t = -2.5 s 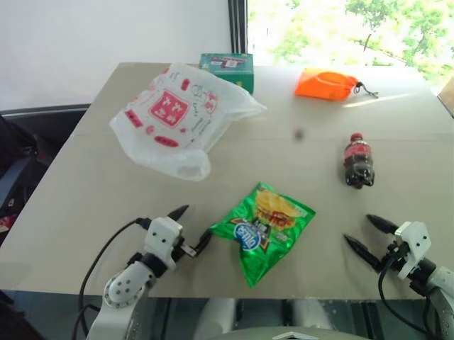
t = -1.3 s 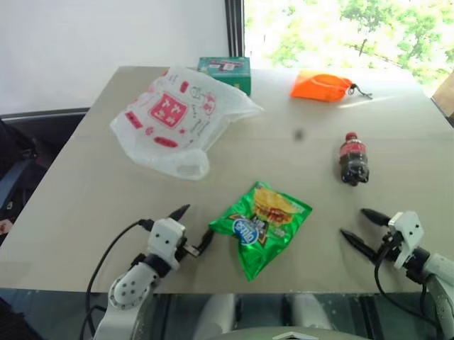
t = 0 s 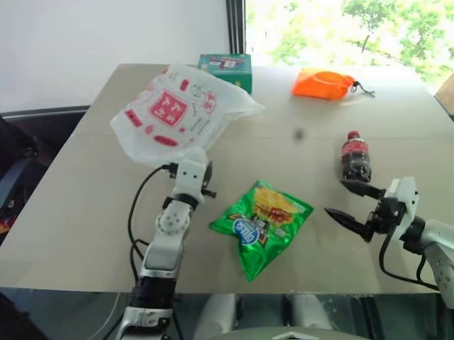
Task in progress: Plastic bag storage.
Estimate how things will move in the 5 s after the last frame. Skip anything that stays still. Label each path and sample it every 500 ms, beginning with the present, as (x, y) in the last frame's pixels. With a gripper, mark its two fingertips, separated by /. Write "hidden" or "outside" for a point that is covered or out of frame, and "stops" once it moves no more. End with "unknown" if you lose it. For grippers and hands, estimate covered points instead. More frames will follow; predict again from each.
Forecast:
white plastic bag with red print: (180, 119) (189, 130) (179, 133) (179, 133) (179, 134) (184, 144) (186, 149) (183, 152) (181, 150) (187, 146) (199, 140)
green chip bag: (262, 226) (265, 225) (258, 225) (254, 221) (252, 218) (261, 172) (243, 177) (236, 174) (223, 149) (229, 142) (236, 139)
small cola bottle: (356, 159) (360, 160) (345, 156) (345, 156) (345, 156) (350, 153) (350, 153) (345, 152) (342, 150) (340, 150) (338, 149)
left gripper: (193, 154)/(211, 161) (194, 178)/(199, 180) (204, 180)/(209, 181) (208, 179)/(211, 180) (210, 177)/(214, 178) (216, 201)/(220, 203) (217, 210)/(221, 212) (219, 210)/(223, 212) (220, 204)/(224, 205) (221, 197)/(225, 198) (221, 190)/(225, 191)
right gripper: (324, 208)/(340, 181) (316, 222)/(325, 213) (279, 222)/(289, 210) (269, 216)/(275, 209) (264, 213)/(266, 212) (275, 171)/(277, 169) (255, 174)/(256, 173) (248, 169)/(250, 168) (232, 146)/(234, 144) (240, 137)/(243, 133) (248, 131)/(253, 124)

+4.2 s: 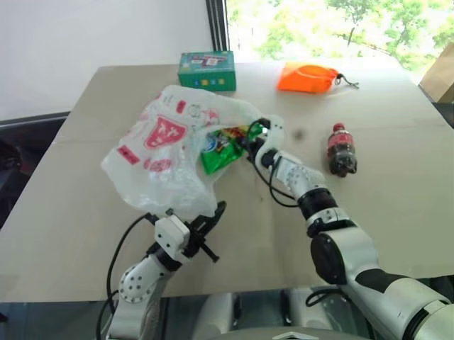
white plastic bag with red print: (180, 149) (192, 143) (204, 137) (211, 133) (217, 131) (223, 131) (223, 131) (223, 131) (223, 129) stops
green chip bag: (225, 144) (232, 141) (238, 138) (244, 134) (249, 138) (253, 138) (253, 138) (253, 138) (253, 132) (254, 116) (250, 120)
small cola bottle: (342, 150) (340, 150) (337, 149) (337, 149) (339, 150) (343, 151) (343, 148) (320, 152) (271, 161) (233, 151) (215, 138)
left gripper: (221, 201)/(225, 203) (221, 194)/(225, 195) (221, 187)/(225, 188) (221, 180)/(226, 181) (222, 173)/(226, 175) (224, 172)/(228, 174) (224, 173)/(229, 175) (223, 175)/(227, 176) (222, 174)/(227, 176) (223, 172)/(228, 174) (218, 172)/(222, 174)
right gripper: (235, 141)/(237, 138) (243, 134)/(247, 129) (251, 128)/(258, 120) (258, 127)/(276, 116) (279, 152)/(299, 138) (328, 149)/(351, 140) (330, 152)/(354, 143) (311, 166)/(331, 151) (269, 185)/(281, 161) (231, 169)/(242, 144) (233, 167)/(246, 142)

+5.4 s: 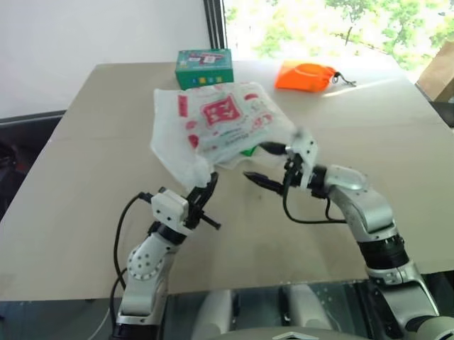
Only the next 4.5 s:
white plastic bag with red print: (220, 129) (234, 132) (235, 133) (233, 134) (232, 134) (237, 125) (250, 83) (254, 89) (257, 144) (264, 163)
green chip bag: (246, 126) (254, 133) (254, 135) (253, 135) (251, 136) (257, 129) (274, 104) (279, 108) (287, 144) (298, 160)
small cola bottle: (210, 132) (216, 131) (217, 131) (216, 132) (214, 132) (219, 129) (228, 111) (233, 109) (243, 140) (252, 147)
left gripper: (213, 172)/(217, 174) (211, 172)/(215, 173) (213, 172)/(217, 173) (215, 173)/(219, 175) (216, 171)/(221, 173) (204, 137)/(209, 138) (168, 15)/(173, 16) (160, 48)/(167, 50) (172, 157)/(188, 167) (170, 211)/(196, 229)
right gripper: (243, 173)/(259, 144) (240, 166)/(262, 138) (261, 150)/(286, 127) (314, 136)/(342, 129) (281, 184)/(295, 180) (300, 146)/(304, 143) (345, 37)/(348, 33) (344, 56)/(349, 54) (338, 176)/(347, 164) (344, 232)/(356, 206)

